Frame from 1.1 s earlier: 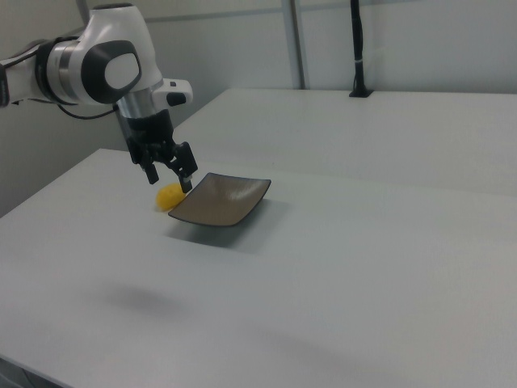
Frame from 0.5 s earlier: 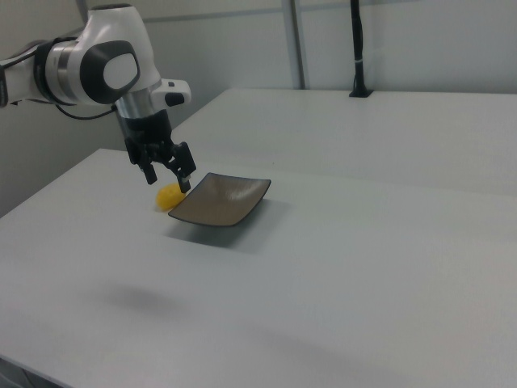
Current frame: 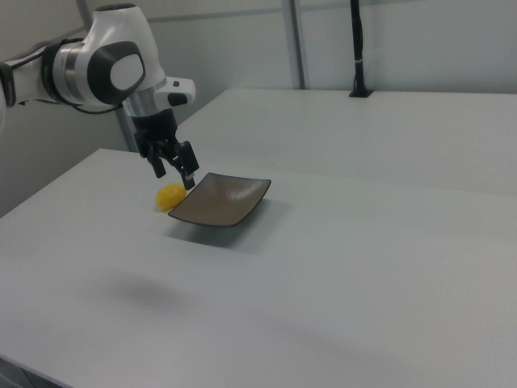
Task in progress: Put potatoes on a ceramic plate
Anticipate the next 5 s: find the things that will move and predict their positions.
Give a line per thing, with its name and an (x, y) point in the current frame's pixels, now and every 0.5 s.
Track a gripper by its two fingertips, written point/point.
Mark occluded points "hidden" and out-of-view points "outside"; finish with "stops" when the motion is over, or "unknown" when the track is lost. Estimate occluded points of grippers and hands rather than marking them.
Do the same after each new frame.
yellow potato: (171, 197) (171, 197) (171, 197) (171, 197) (172, 197) (172, 198) (173, 198) (174, 194) (176, 182) (177, 170) (194, 179)
gripper: (190, 188)/(163, 177) (186, 171)/(166, 157) (177, 166)/(157, 152) (172, 166)/(154, 151) (180, 180)/(162, 165) (177, 190)/(159, 176) (182, 199)/(164, 187) (180, 200)/(165, 192) (179, 194)/(164, 185) (179, 176)/(165, 166) (194, 174)/(179, 165)

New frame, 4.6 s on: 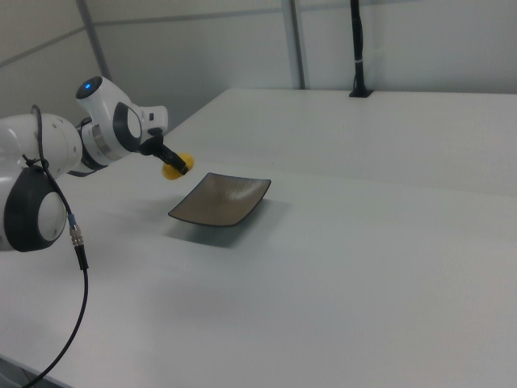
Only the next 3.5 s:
yellow potato: (178, 167) (201, 184) (219, 199) (217, 201) (215, 204) stops
gripper: (184, 172)/(170, 163) (201, 180)/(186, 171) (213, 192)/(195, 180) (217, 191)/(199, 180) (214, 193)/(192, 187) (208, 202)/(183, 198) (209, 184)/(180, 174) (209, 179)/(178, 169)

